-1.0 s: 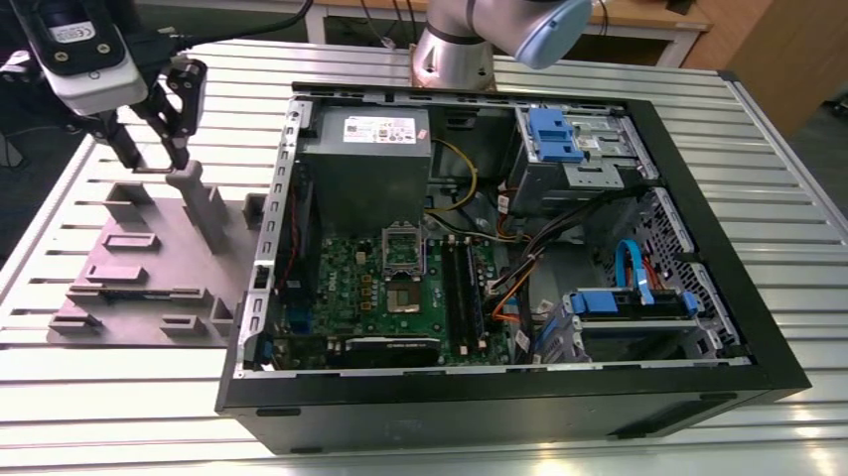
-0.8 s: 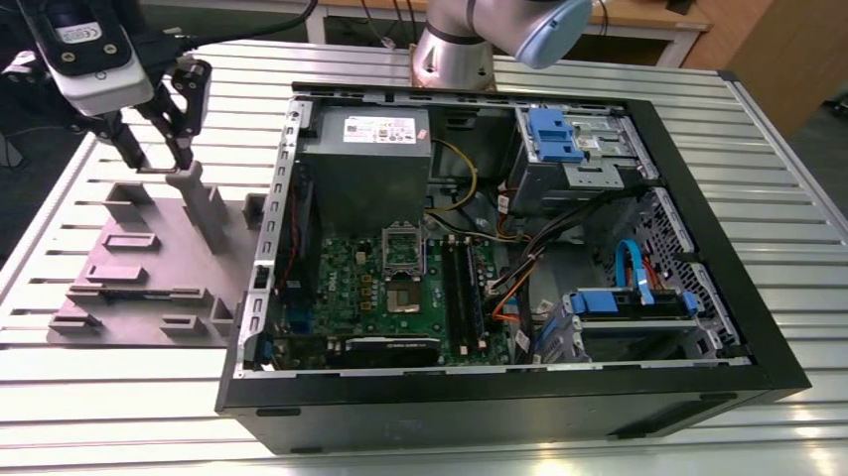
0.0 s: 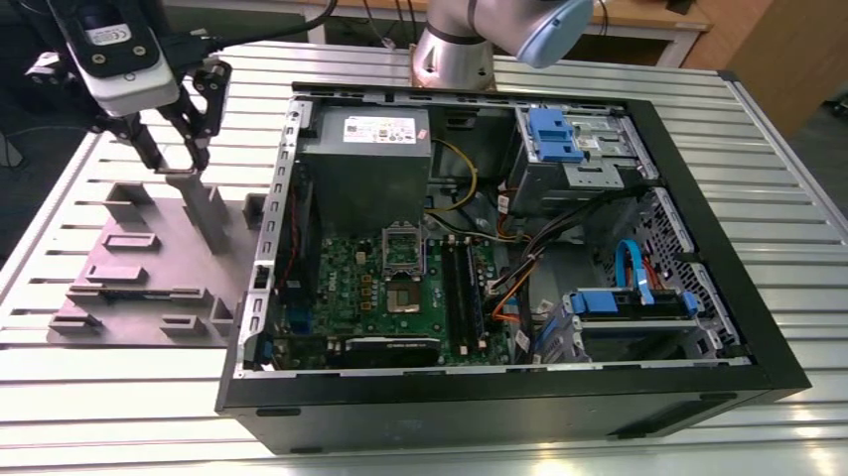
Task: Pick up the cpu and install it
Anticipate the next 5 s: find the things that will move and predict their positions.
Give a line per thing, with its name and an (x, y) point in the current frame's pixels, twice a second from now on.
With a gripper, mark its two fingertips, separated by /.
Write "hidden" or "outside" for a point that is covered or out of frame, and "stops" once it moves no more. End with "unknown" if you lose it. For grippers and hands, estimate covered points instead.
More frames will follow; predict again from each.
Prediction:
square silver CPU: (176, 160) (179, 160) (182, 159) (184, 159) (187, 159) (191, 159) (195, 159) (203, 159) (214, 159) (226, 159) (238, 159)
gripper: (201, 173)/(158, 173) (211, 173)/(169, 173) (216, 173)/(174, 173) (217, 173)/(174, 173) (216, 170)/(173, 170) (215, 169)/(172, 169) (220, 170)/(178, 169) (228, 170)/(186, 169) (238, 170)/(196, 169) (250, 170)/(208, 169) (262, 170)/(220, 169)

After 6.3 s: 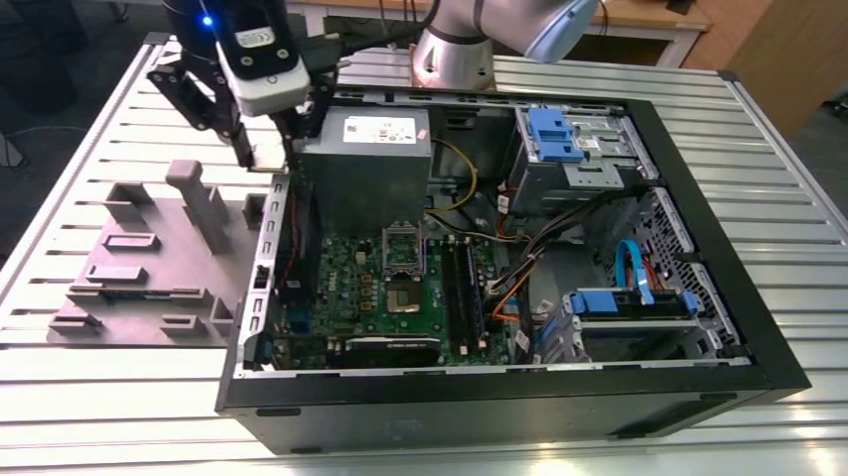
square silver CPU: (269, 159) (280, 159) (291, 159) (302, 159) (313, 159) (324, 160) (332, 160) (342, 160) (353, 160) (365, 161) (380, 161)
gripper: (292, 171)/(251, 169) (303, 171)/(262, 169) (314, 171)/(273, 169) (325, 172)/(284, 169) (335, 172)/(295, 170) (346, 172)/(305, 170) (355, 172)/(315, 170) (364, 172)/(324, 170) (374, 173)/(334, 170) (385, 173)/(346, 170) (400, 173)/(361, 170)

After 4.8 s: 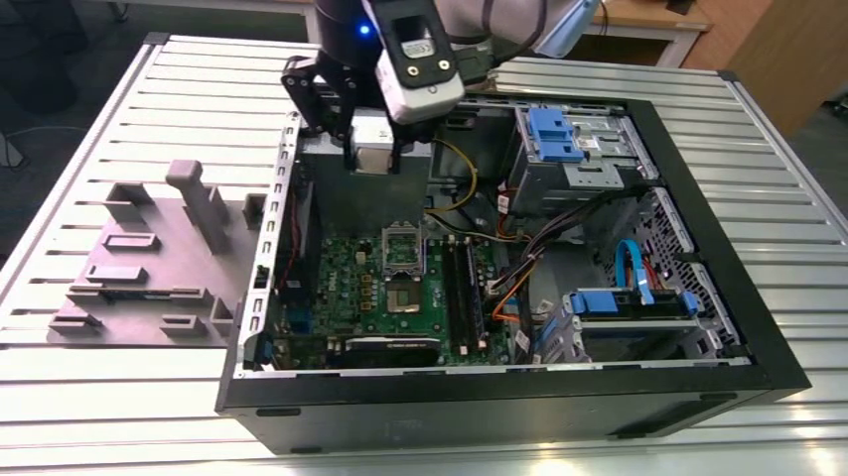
square silver CPU: (374, 161) (389, 161) (404, 162) (419, 163) (423, 163) (423, 168) (422, 172) (420, 178) (419, 183) (418, 187) (417, 190)
gripper: (394, 173)/(354, 170) (409, 173)/(370, 170) (424, 173)/(384, 170) (439, 173)/(400, 170) (445, 174)/(406, 171) (445, 177)/(406, 174) (445, 183)/(406, 180) (444, 189)/(404, 186) (442, 195)/(402, 192) stops

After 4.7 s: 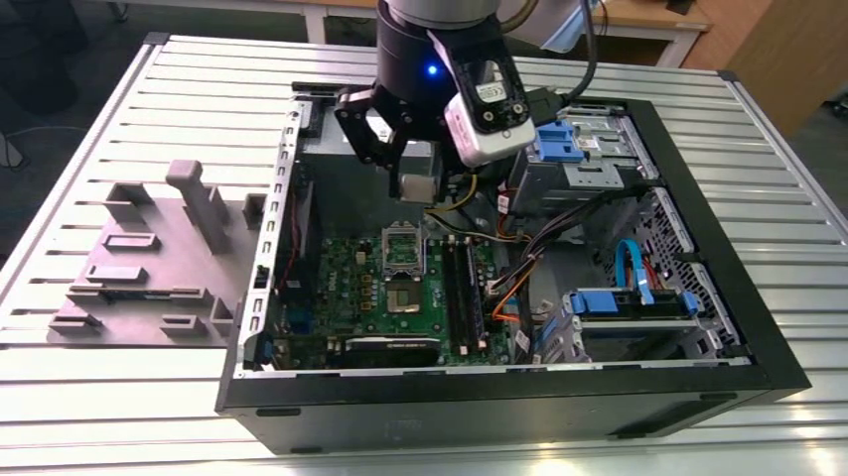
square silver CPU: (417, 189) (417, 191) (416, 194) (416, 197) (416, 201) (415, 208) (415, 213) stops
gripper: (441, 200)/(401, 197) (441, 200)/(401, 197) (441, 201)/(401, 198) (440, 207)/(401, 204) (439, 212)/(400, 210) (439, 218)/(400, 216) (438, 223)/(400, 222) stops

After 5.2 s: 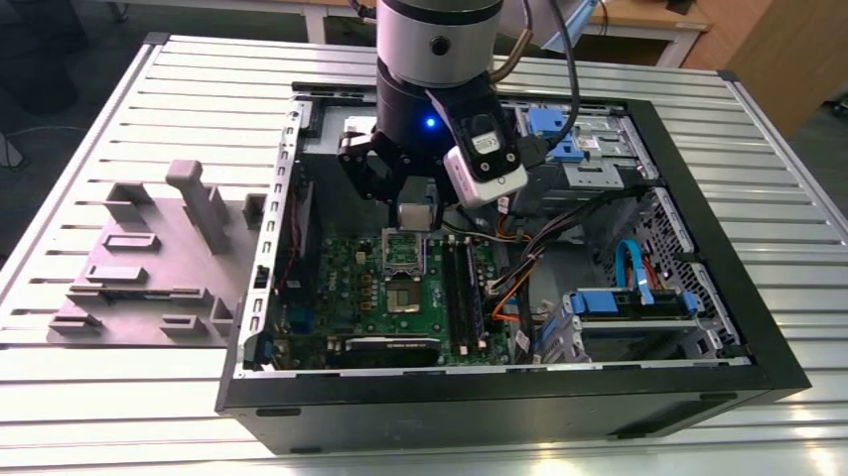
square silver CPU: (415, 217) (414, 220) (413, 224) (412, 227) (411, 231) (411, 234) (411, 237) stops
gripper: (438, 227)/(400, 226) (438, 227)/(400, 226) (437, 228)/(400, 227) (435, 232)/(398, 231) (434, 241)/(398, 240) (434, 246)/(397, 246) stops

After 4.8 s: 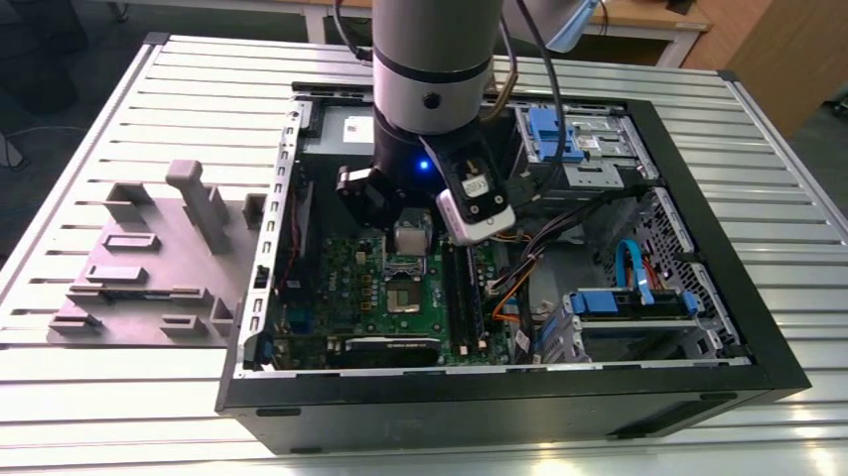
square silver CPU: (411, 242) (411, 243) (411, 244) (411, 247) (411, 251) (410, 254) (410, 257) stops
gripper: (434, 252)/(397, 251) (434, 253)/(397, 252) (433, 254)/(397, 253) (434, 255)/(397, 254) (434, 261)/(397, 260) (433, 266)/(397, 265) stops

